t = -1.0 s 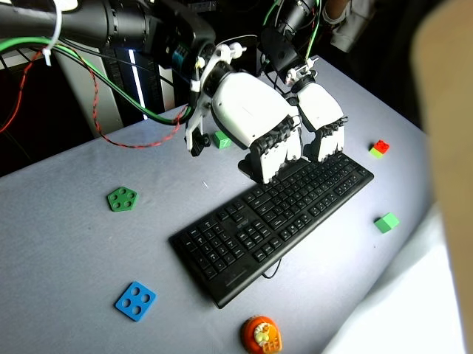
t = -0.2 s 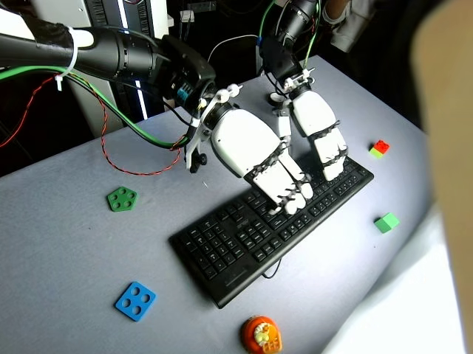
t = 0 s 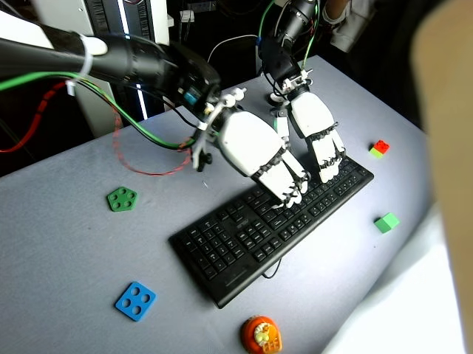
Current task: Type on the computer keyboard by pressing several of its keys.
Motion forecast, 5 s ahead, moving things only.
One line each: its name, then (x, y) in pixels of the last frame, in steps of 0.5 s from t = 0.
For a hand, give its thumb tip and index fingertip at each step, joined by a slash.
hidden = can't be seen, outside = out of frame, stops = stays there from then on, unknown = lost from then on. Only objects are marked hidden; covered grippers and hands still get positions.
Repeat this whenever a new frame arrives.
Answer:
left robot hand: (282, 164)/(305, 190) (282, 170)/(305, 193) (284, 171)/(304, 194) (286, 172)/(305, 197) (286, 172)/(309, 198) (286, 172)/(312, 200) (284, 171)/(311, 201) (284, 170)/(313, 200) stops
right robot hand: (287, 152)/(324, 181) (289, 157)/(322, 181) (291, 155)/(320, 181) (294, 155)/(318, 179) (292, 154)/(319, 180) (297, 157)/(332, 180) (299, 158)/(340, 185) (299, 158)/(347, 189) (299, 157)/(350, 188) (297, 155)/(347, 190) (296, 156)/(347, 190)

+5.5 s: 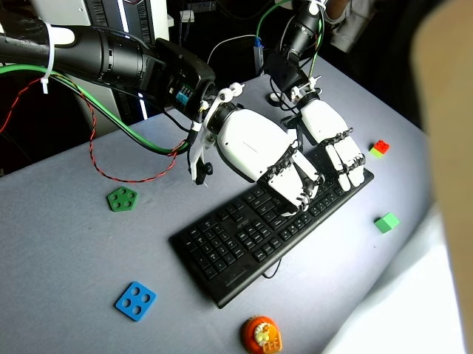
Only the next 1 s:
right robot hand: (295, 157)/(347, 190) (296, 154)/(352, 188) (306, 148)/(356, 175)

